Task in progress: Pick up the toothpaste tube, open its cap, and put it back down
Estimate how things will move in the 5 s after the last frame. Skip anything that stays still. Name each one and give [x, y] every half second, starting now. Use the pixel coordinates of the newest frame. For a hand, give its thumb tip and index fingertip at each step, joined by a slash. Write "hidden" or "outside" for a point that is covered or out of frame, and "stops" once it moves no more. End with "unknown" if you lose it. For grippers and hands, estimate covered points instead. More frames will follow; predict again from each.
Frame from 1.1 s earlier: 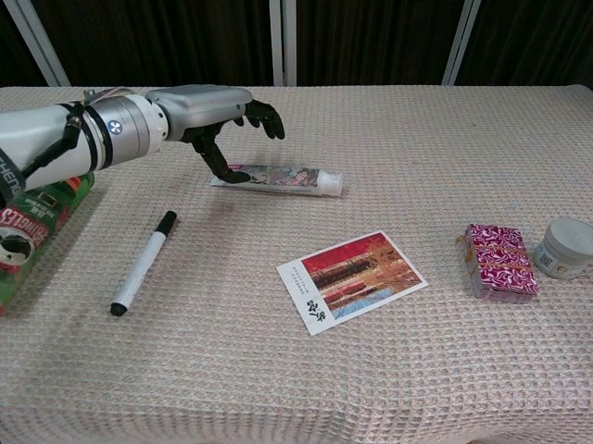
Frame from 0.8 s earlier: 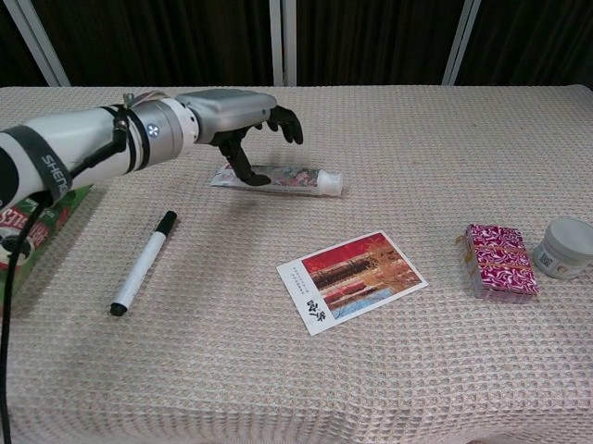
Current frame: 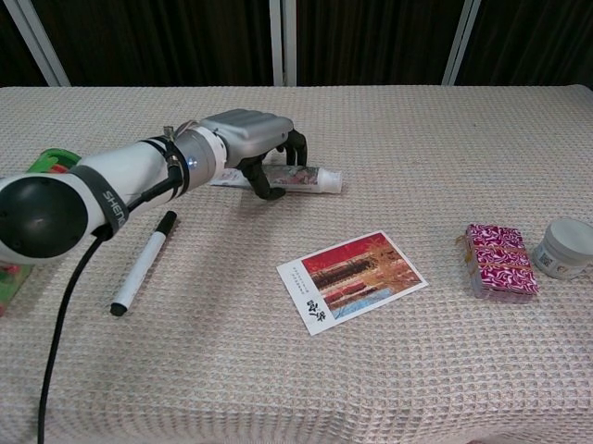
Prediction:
floral toothpaste tube: [277, 179] [269, 172] [258, 155] [265, 129] [296, 119] [318, 116] [326, 111] [326, 107] [323, 95] [324, 82] [324, 72]
left robot hand: [284, 192]/[302, 166] [276, 183]/[291, 160] [270, 163]/[280, 138] [274, 133]/[287, 102] [307, 123]/[323, 88] [332, 119]/[348, 83] [342, 112]/[356, 75] [346, 106]/[359, 69] [349, 92]/[358, 54] [354, 79]/[357, 38] [353, 69]/[354, 28]
right robot hand: outside outside outside [558, 105]/[530, 51] [500, 111]/[461, 56] [454, 113]/[410, 58] [442, 107]/[404, 56] [435, 98]/[411, 51] [430, 79]/[416, 33] [426, 56]/[417, 11] [427, 42]/[420, 0]

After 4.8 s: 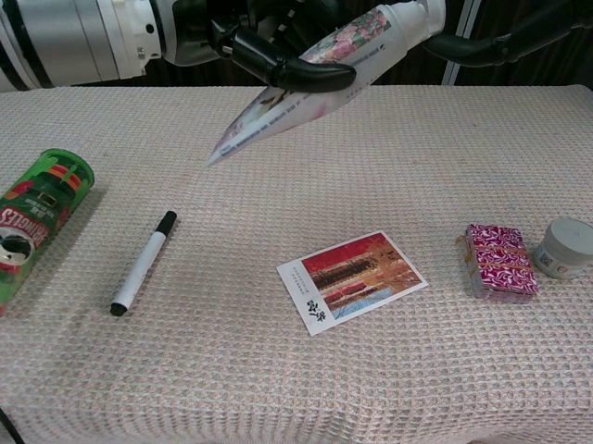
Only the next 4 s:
floral toothpaste tube: [324, 78] [323, 63] [310, 60] [301, 43] [276, 78] [255, 162] [271, 169] [276, 175] [277, 176]
left robot hand: [355, 75]/[355, 32] [351, 60]/[353, 20] [343, 53]/[347, 15] [338, 26]/[339, 0] [303, 73]/[304, 35] [277, 161]/[279, 115] [280, 142]/[297, 110] [147, 99]/[165, 46] outside
right robot hand: [425, 43]/[418, 0] [429, 40]/[424, 0] [452, 50]/[454, 0] [448, 68]/[443, 6] [547, 15]/[537, 0] outside outside outside outside

